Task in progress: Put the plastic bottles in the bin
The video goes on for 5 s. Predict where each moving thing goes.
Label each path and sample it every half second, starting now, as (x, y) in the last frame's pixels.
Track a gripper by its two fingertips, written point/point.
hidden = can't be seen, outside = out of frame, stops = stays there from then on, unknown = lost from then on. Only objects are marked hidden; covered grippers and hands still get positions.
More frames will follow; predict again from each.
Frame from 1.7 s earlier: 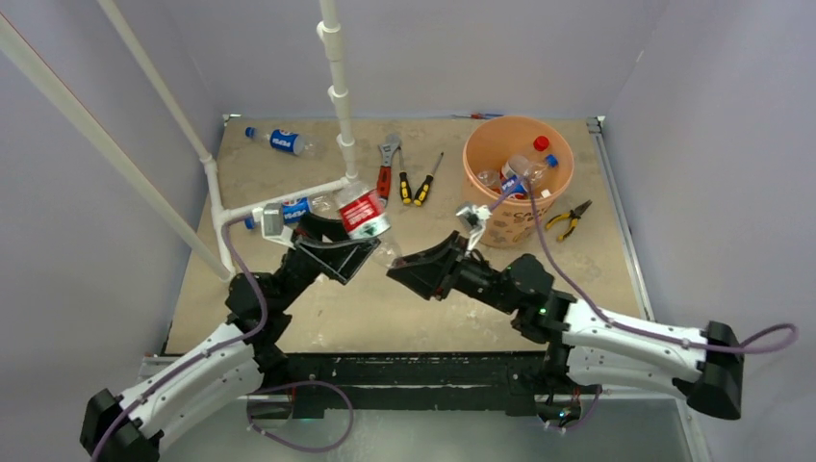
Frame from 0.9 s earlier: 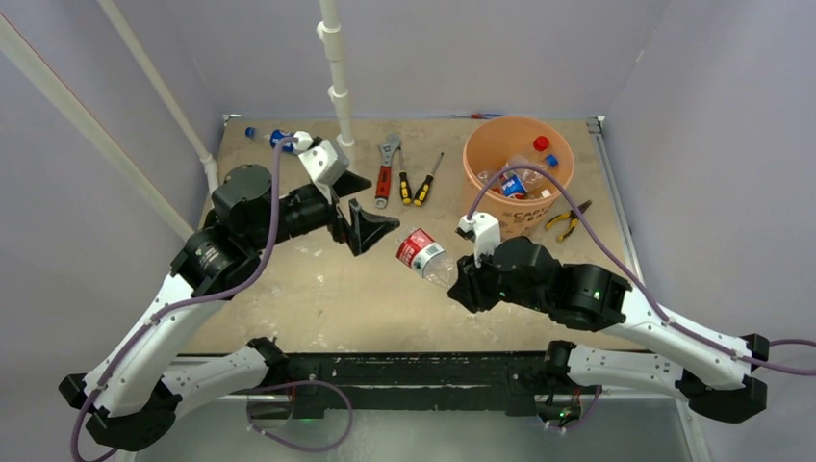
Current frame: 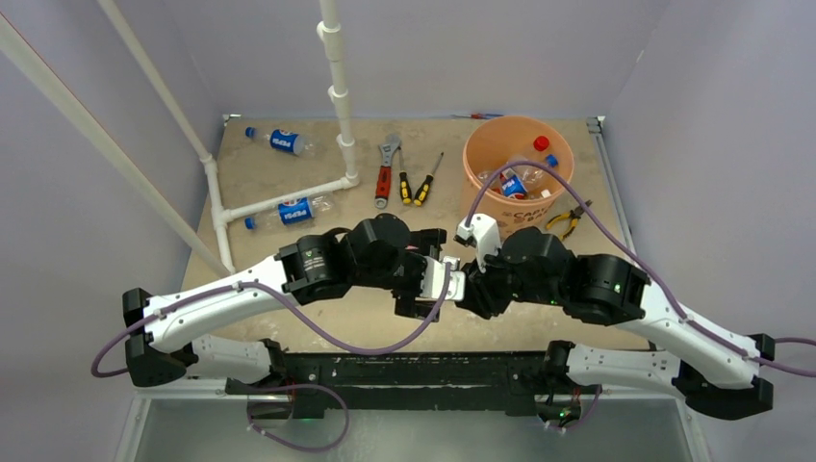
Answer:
clear bottle with red label: hidden hidden hidden (429, 283) (426, 275) (423, 267) (424, 267) (448, 244) (492, 202) (513, 176) (514, 163)
robot's left gripper: (443, 253)/(438, 303) (431, 247)/(428, 288) (430, 258)/(430, 282) (444, 283)/(449, 304) (447, 276)/(452, 293) (445, 277)/(451, 292) (444, 280)/(450, 296) (428, 272)/(444, 302) (370, 257)/(386, 281) (380, 266)/(401, 283) (379, 265)/(399, 281)
robot's right gripper: (458, 298)/(465, 288) (463, 301)/(470, 290) (456, 310)/(477, 271) (539, 265)/(546, 226) (444, 253)/(464, 225) (417, 248)/(436, 224) (416, 241)/(427, 228) (422, 241)/(430, 231) (522, 162)/(534, 158) (515, 127)/(532, 126) (544, 90)/(559, 94)

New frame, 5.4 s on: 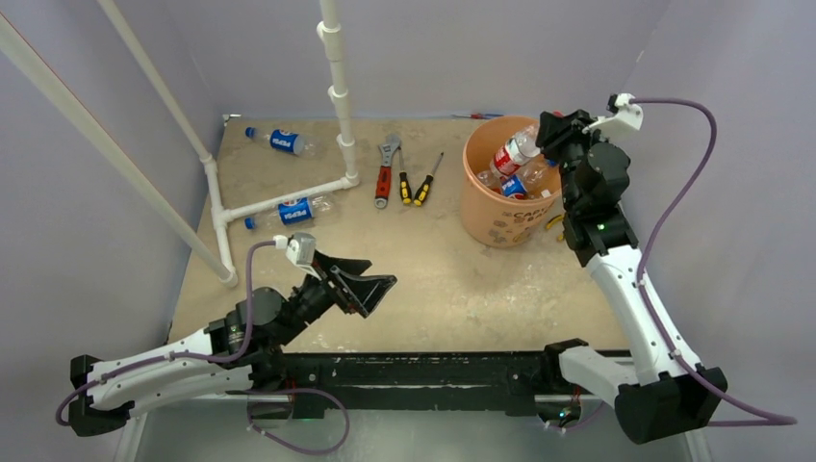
clear bottle with red label: (515, 152) (518, 148) (522, 142) (521, 144) (510, 163) (508, 170) (506, 172) stops
robot's left gripper: (372, 260)/(395, 276) (368, 256)/(393, 270) (369, 255)/(394, 269) (369, 257)/(395, 270) (363, 260)/(389, 272) (363, 260)/(389, 272) (352, 250)/(384, 256) (333, 232)/(377, 228) (312, 228)/(349, 212) (314, 231)/(326, 195) (304, 223)/(303, 187)
robot's right gripper: (547, 113)/(559, 118) (536, 116)/(547, 120) (544, 121)/(555, 126) (551, 105)/(562, 110) (532, 138)/(543, 143) (517, 146)/(550, 158) (542, 109)/(581, 123) (510, 193)/(541, 181) (506, 226)/(532, 210) (503, 237)/(527, 218) (505, 233)/(530, 212)

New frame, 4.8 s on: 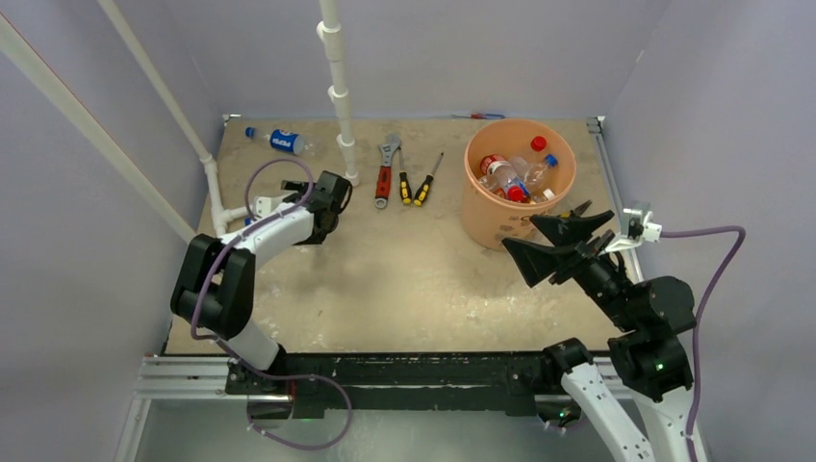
Pepsi bottle with blue cap: (292, 212) hidden hidden (297, 213) (325, 224) (370, 220) (387, 238) (403, 257) (408, 263) (412, 264) (418, 265)
robot's left gripper: (306, 229)/(308, 193) (305, 227)/(304, 192) (311, 218)/(310, 196) (313, 215)/(314, 197) (342, 230)/(349, 214) (376, 240)/(389, 235) (403, 269)/(411, 279) (404, 280)/(409, 294) (405, 283)/(410, 298) (407, 281)/(413, 299) (412, 266)/(423, 297)
robot's right gripper: (505, 234)/(531, 213) (506, 233)/(532, 213) (511, 232)/(538, 214) (517, 231)/(545, 212) (522, 231)/(551, 211) (490, 237)/(512, 215) (442, 239)/(452, 217) (429, 219)/(443, 201) (415, 206)/(426, 193) (413, 206)/(414, 203) (435, 223)/(437, 212)

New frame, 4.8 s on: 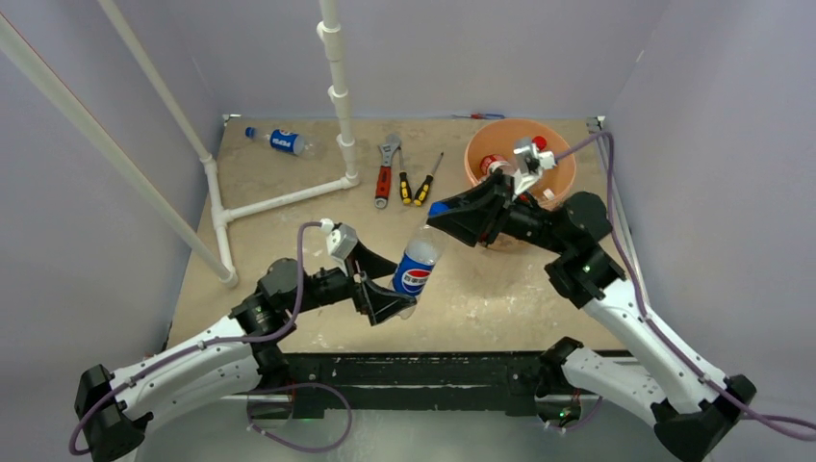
clear bottle with red label: (501, 175) (501, 175) (501, 175) (501, 175) (501, 175) (501, 175) (503, 177) (504, 179) (506, 179) (517, 181) (517, 180)
Pepsi bottle with blue cap: (417, 263) (420, 268) (423, 273) (422, 271) (422, 272) (474, 221) (502, 166) (510, 149) (505, 152) (518, 156) (527, 156)
robot's left gripper: (403, 267)/(415, 297) (429, 263)/(438, 294) (432, 266)/(438, 290) (432, 269)/(437, 286) (432, 268)/(437, 284) (385, 241)/(401, 270) (356, 236)/(380, 254) (340, 246)/(361, 261) (336, 250)/(357, 263) (343, 252)/(365, 263) (347, 251)/(368, 262)
robot's right gripper: (429, 216)/(431, 207) (431, 228)/(433, 218) (428, 227)/(430, 218) (427, 230)/(428, 215) (423, 221)/(423, 217) (471, 184)/(477, 174) (543, 106)/(557, 108) (557, 101)/(569, 106) (526, 119)/(538, 123) (546, 121)/(558, 126) (558, 119)/(570, 124)

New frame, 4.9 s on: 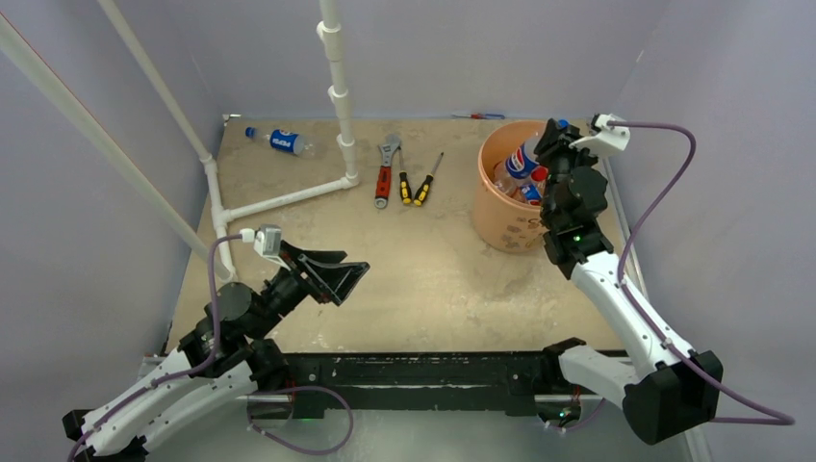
clear bottle with red label: (518, 180) (511, 180) (507, 180) (505, 180) (505, 180) (512, 168) (518, 157) (520, 160) stops
Pepsi bottle with blue cap: (527, 157) (531, 147) (535, 146) (557, 130) (557, 173) (546, 189) (537, 191) (531, 193) (540, 182) (535, 191) (538, 196)
robot's left gripper: (347, 251)/(368, 262) (349, 250)/(370, 261) (350, 250)/(371, 261) (358, 252)/(379, 263) (367, 257)/(387, 267) (374, 267)/(394, 274) stops
robot's right gripper: (556, 120)/(568, 125) (573, 102)/(585, 108) (563, 117)/(575, 123) (597, 108)/(609, 115) (590, 137)/(603, 143) (564, 168)/(575, 174) (554, 168)/(573, 177) (549, 179)/(566, 187) (559, 150)/(577, 158) (537, 162)/(562, 171) (567, 145)/(608, 163)

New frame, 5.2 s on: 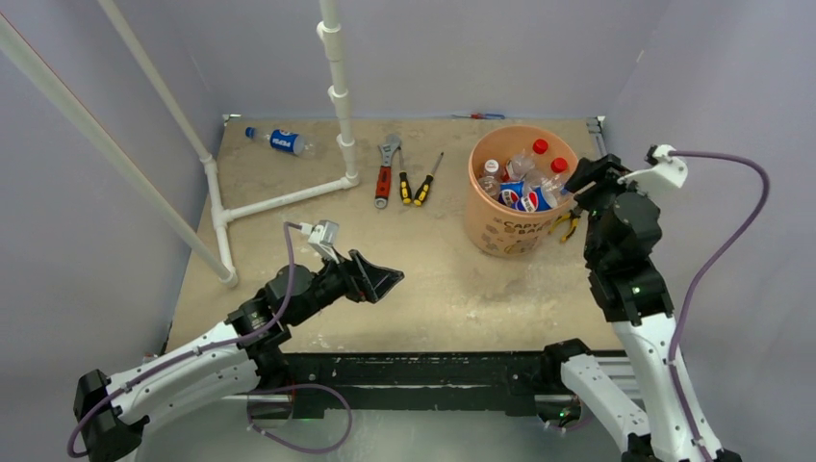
robot's left gripper: (380, 267)/(402, 272) (377, 262)/(398, 267) (377, 262)/(398, 267) (379, 262)/(400, 267) (372, 262)/(392, 267) (374, 265)/(396, 270) (376, 261)/(399, 266) (349, 241)/(382, 236) (322, 210)/(356, 190) (310, 202)/(328, 171) (313, 180)/(323, 147)
robot's right gripper: (584, 158)/(608, 172) (575, 162)/(588, 170) (564, 163)/(580, 172) (574, 156)/(612, 181) (575, 166)/(592, 177) (566, 160)/(577, 166) (556, 169)/(584, 186) (557, 141)/(595, 149) (493, 199)/(516, 180) (488, 224)/(507, 196) (484, 234)/(505, 198)

